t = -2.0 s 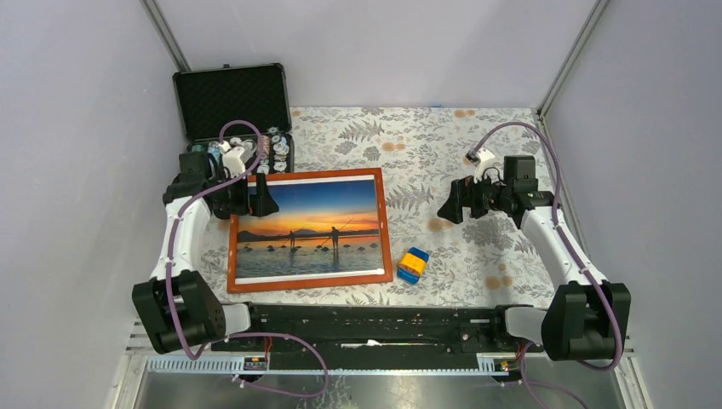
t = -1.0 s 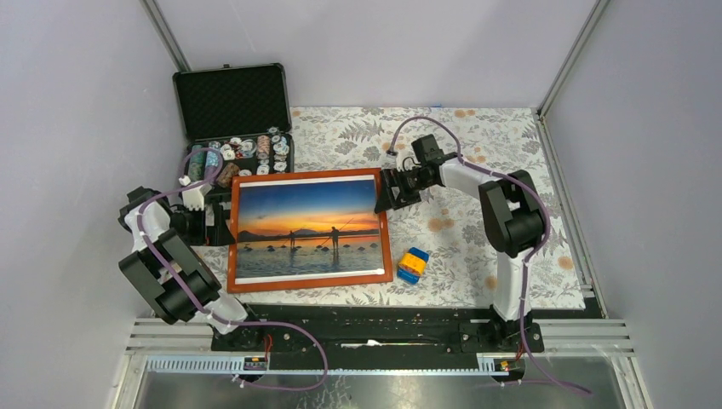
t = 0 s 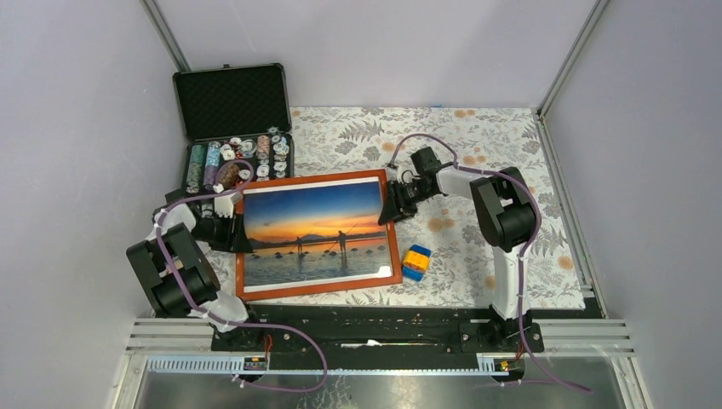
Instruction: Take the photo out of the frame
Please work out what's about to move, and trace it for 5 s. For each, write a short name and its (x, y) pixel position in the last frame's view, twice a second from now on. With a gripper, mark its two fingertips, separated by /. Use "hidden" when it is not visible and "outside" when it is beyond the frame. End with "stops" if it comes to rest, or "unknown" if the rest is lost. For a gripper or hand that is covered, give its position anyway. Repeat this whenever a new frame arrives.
wooden picture frame with sunset photo: (318, 233) (342, 234) (371, 231) (406, 218) (402, 213) (391, 209) stops
blue and yellow toy truck: (416, 262) (435, 249) (462, 244) (496, 245) (500, 240) stops
orange-handled screwdriver: hidden hidden hidden (204, 261) (204, 261) (204, 261) hidden hidden hidden hidden (219, 238)
robot's left gripper: (242, 248)/(253, 249) (261, 251)/(272, 255) (293, 242)/(302, 247) (330, 218)/(338, 223) (328, 215)/(336, 220) (314, 211)/(325, 218) (274, 197)/(295, 214) (205, 233)/(218, 260) (189, 238)/(190, 264) (196, 250)/(195, 267) (208, 263)/(208, 268)
robot's right gripper: (378, 224)/(385, 224) (402, 224)/(407, 226) (434, 223)/(439, 225) (470, 220)/(474, 223) (463, 210)/(468, 213) (447, 202)/(455, 209) (446, 199)/(465, 206) (458, 192)/(480, 194) (452, 191)/(472, 193) stops

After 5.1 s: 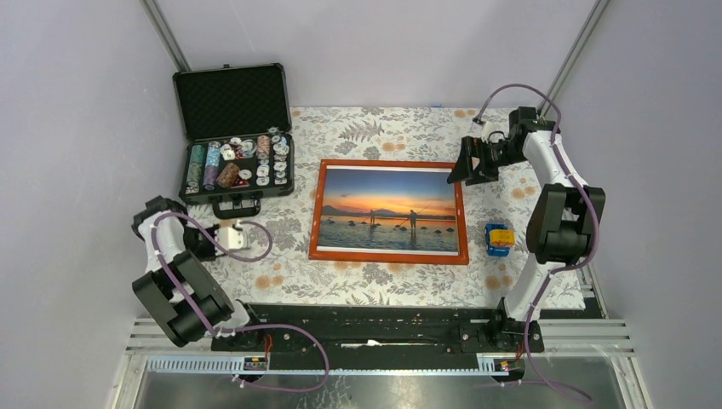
wooden picture frame with sunset photo: (389, 210) (389, 210) (389, 210) (389, 210) (389, 210) (389, 210) (390, 209) (386, 208) (376, 204) (380, 193) (381, 177)
orange-handled screwdriver: (219, 238) (247, 198) (266, 216) (255, 243) (258, 243) (261, 242) hidden hidden (261, 242) (261, 242) hidden
robot's left gripper: (216, 254)/(216, 259) (271, 181)/(274, 185) (270, 218)/(273, 221) (248, 245)/(252, 247) (242, 242)/(257, 253) (299, 200)/(313, 223) (377, 241)/(378, 270) (398, 235)/(400, 261) (401, 239)/(401, 249) (410, 222)/(411, 231) (418, 156)/(424, 163)
robot's right gripper: (447, 181)/(464, 183) (413, 165)/(427, 159) (424, 183)/(443, 177) (453, 201)/(478, 199) (453, 206)/(476, 204) (455, 212)/(463, 212) (460, 207)/(461, 207) (456, 205)/(459, 206) (448, 196)/(450, 197) (475, 154)/(493, 167) (482, 149)/(500, 162)

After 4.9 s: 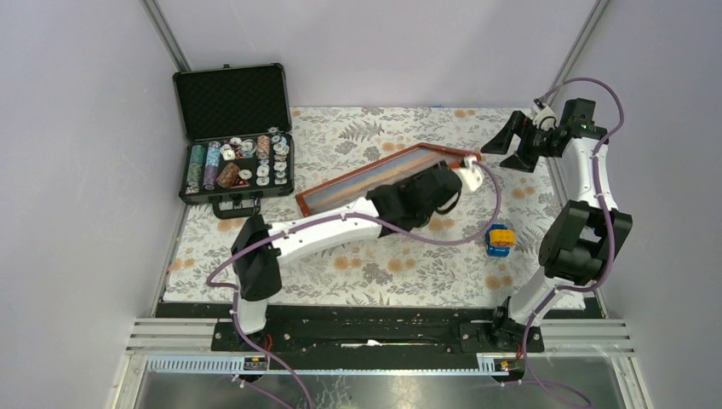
wooden picture frame with sunset photo: (387, 182) (363, 162) (370, 160) (369, 168) (379, 196) (384, 205) (385, 210) stops
robot's left gripper: (421, 174)/(426, 182) (391, 114)/(399, 117) (356, 99)/(362, 97) (322, 125)/(327, 121) (322, 172)/(326, 169) (324, 188)/(328, 185) (318, 203)/(338, 191) (313, 190)/(337, 194) (306, 192)/(329, 207) (302, 194)/(322, 214) (298, 204)/(317, 226)
robot's right gripper: (481, 150)/(499, 163) (483, 146)/(501, 158) (453, 153)/(476, 156) (436, 167)/(460, 163) (433, 183)/(455, 181) (436, 190)/(456, 189) (438, 191)/(455, 190) (436, 192)/(450, 189) (433, 189)/(452, 185) (425, 193)/(443, 189) (430, 196)/(434, 193)

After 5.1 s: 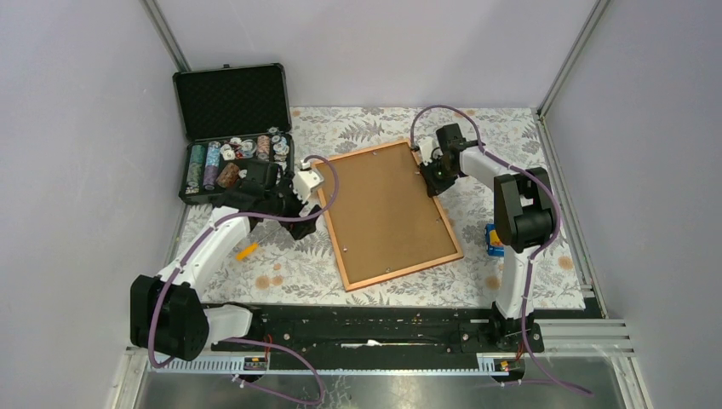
wooden picture frame with sunset photo: (386, 211) (394, 216) (390, 220) (390, 224) (382, 229) stops
orange-handled screwdriver: (261, 242) (261, 242) hidden hidden (261, 242) hidden hidden (261, 242) (262, 241) (281, 195) (290, 144)
robot's left gripper: (298, 206)/(315, 229) (320, 217)/(315, 249) (349, 236)/(340, 253) (360, 262)/(358, 267) (375, 280)/(374, 286) (372, 278)/(368, 300) (298, 211)/(307, 231) (257, 225)/(266, 239) (251, 241)/(257, 250) (281, 201)/(284, 203) (295, 129)/(297, 129)
robot's right gripper: (431, 195)/(435, 192) (432, 185)/(434, 181) (418, 184)/(419, 180) (407, 178)/(409, 174) (386, 182)/(387, 179) (378, 190)/(384, 173) (396, 137)/(417, 116) (417, 163)/(443, 149) (419, 185)/(444, 172) (409, 181)/(431, 172) (356, 169)/(369, 157)

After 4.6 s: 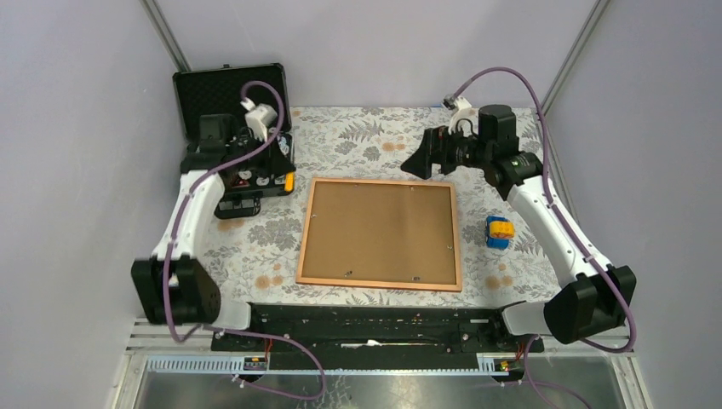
orange-handled screwdriver: (291, 166) (289, 136) (297, 130) (326, 164) (352, 199) (364, 219) (369, 226) (368, 224) (365, 212) (363, 200) (365, 191)
robot's left gripper: (292, 166)/(295, 167) (296, 128)/(297, 127) (309, 141)/(309, 139) (309, 145)/(316, 141) (324, 188)/(334, 196) (343, 212)/(347, 213) (347, 218)/(347, 218) (346, 215)/(346, 215) (340, 205)/(340, 205) (338, 195)/(338, 195) (338, 187)/(338, 187)
robot's right gripper: (401, 167)/(421, 158) (340, 165)/(350, 154) (301, 167)/(304, 162) (325, 179)/(327, 176) (375, 228)/(376, 224) (380, 238)/(381, 234) (380, 242)/(380, 237) (379, 241)/(380, 232) (385, 201)/(396, 183) (376, 194)/(380, 185) (372, 192)/(373, 188)

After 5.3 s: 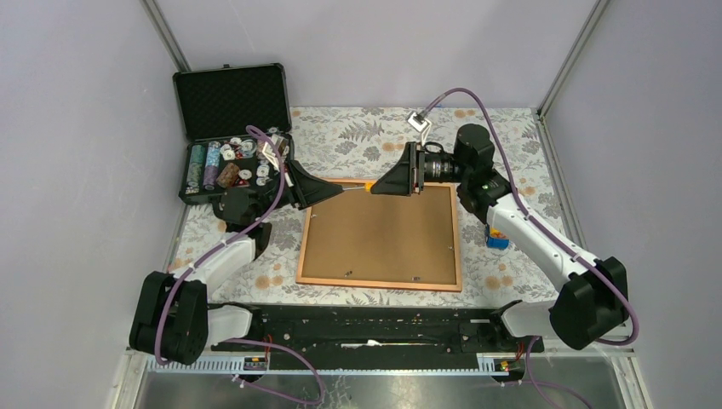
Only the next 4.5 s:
orange-handled screwdriver: (368, 186) (370, 190) (384, 189) (414, 220) (437, 258) (437, 264) (434, 267) stops
robot's left gripper: (343, 187)/(343, 187) (345, 188)/(345, 188) (343, 186)/(350, 189) (311, 210)/(326, 224) (309, 222)/(323, 238) stops
robot's right gripper: (370, 189)/(371, 187) (365, 191)/(367, 189) (377, 188)/(378, 187) (415, 219)/(417, 216) (440, 259)/(442, 255) (439, 269)/(440, 264) stops

